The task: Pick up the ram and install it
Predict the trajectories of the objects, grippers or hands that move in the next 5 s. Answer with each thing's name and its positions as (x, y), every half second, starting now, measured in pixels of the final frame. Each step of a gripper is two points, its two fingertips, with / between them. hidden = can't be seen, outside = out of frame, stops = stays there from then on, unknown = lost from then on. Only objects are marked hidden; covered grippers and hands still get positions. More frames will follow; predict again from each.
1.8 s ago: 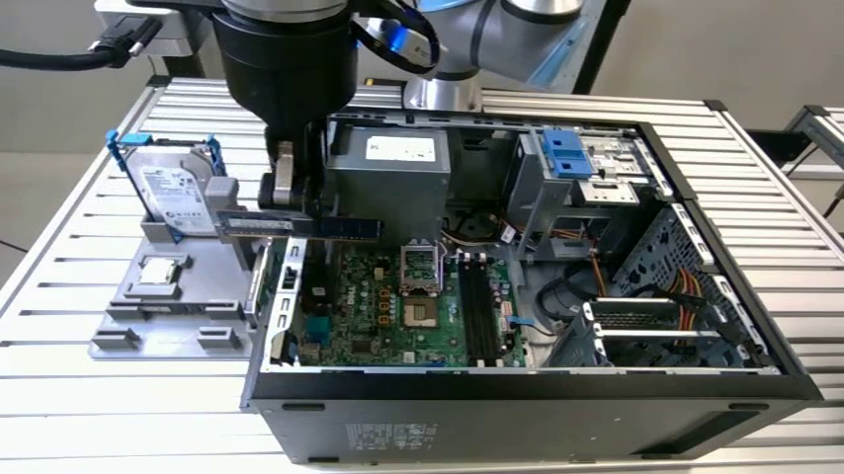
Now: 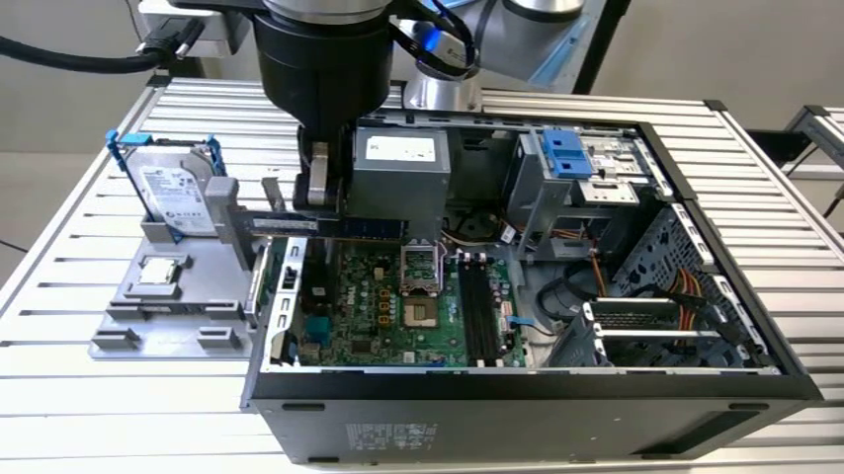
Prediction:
blue RAM stick: (326, 226) (334, 226) (343, 226) (348, 226) (350, 226) (352, 226) (355, 226) (362, 226) (369, 226) (376, 226) (384, 226)
gripper: (334, 224)/(334, 224) (343, 224)/(343, 224) (353, 225)/(353, 225) (354, 224)/(354, 224) (355, 224)/(355, 224) (359, 225)/(359, 225) (363, 225)/(363, 225) (370, 225)/(370, 225) (377, 225)/(377, 225) (381, 225)/(381, 225) (390, 225)/(390, 225)

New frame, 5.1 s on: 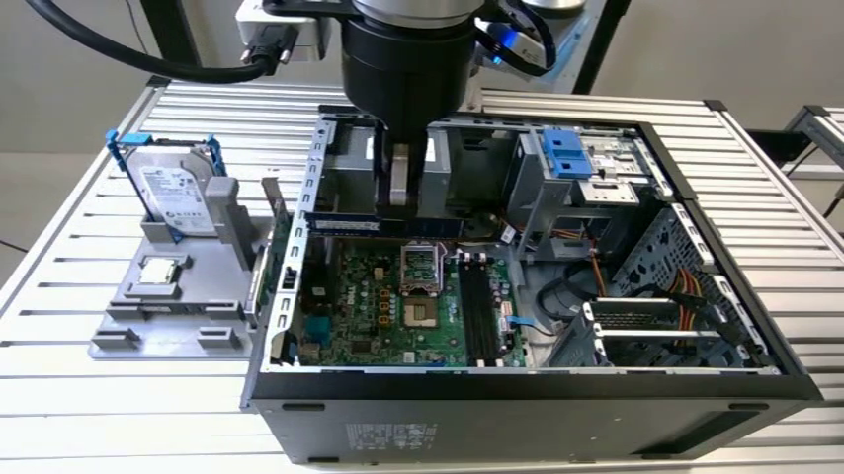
blue RAM stick: (385, 226) (394, 226) (403, 226) (414, 226) (425, 226) (437, 226) (448, 226) (461, 227) (473, 227) (485, 228) (496, 228)
gripper: (392, 225)/(392, 225) (399, 225)/(399, 225) (409, 225)/(409, 225) (419, 225)/(419, 225) (431, 226)/(431, 226) (442, 226)/(442, 226) (454, 226)/(454, 226) (465, 226)/(465, 226) (477, 226)/(477, 226) (489, 226)/(489, 226) (501, 226)/(501, 226)

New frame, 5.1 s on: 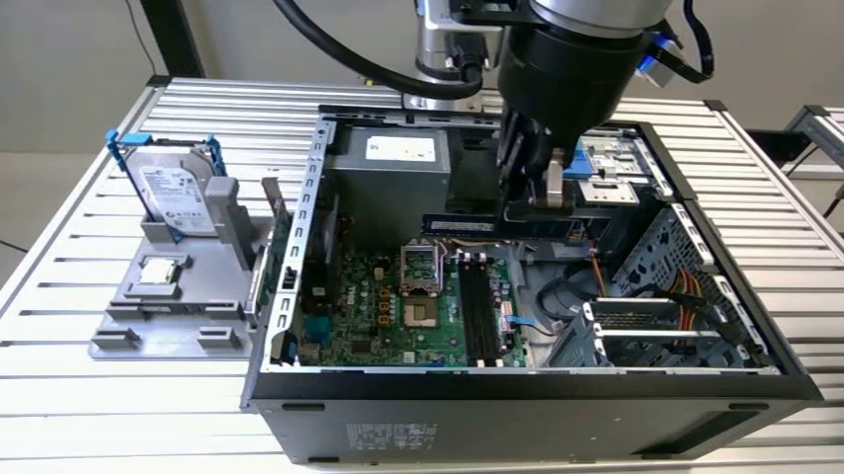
blue RAM stick: (498, 228) (510, 228) (520, 228) (529, 228) (532, 227) (535, 226) (534, 223) (533, 218) (531, 213) stops
gripper: (503, 226)/(503, 226) (513, 226)/(513, 226) (524, 226)/(524, 226) (534, 227)/(534, 227) (540, 227)/(540, 227) (541, 227)/(541, 227) (541, 224)/(541, 224) (539, 216)/(539, 216) (536, 213)/(536, 213) (533, 209)/(533, 209) (532, 207)/(532, 207)

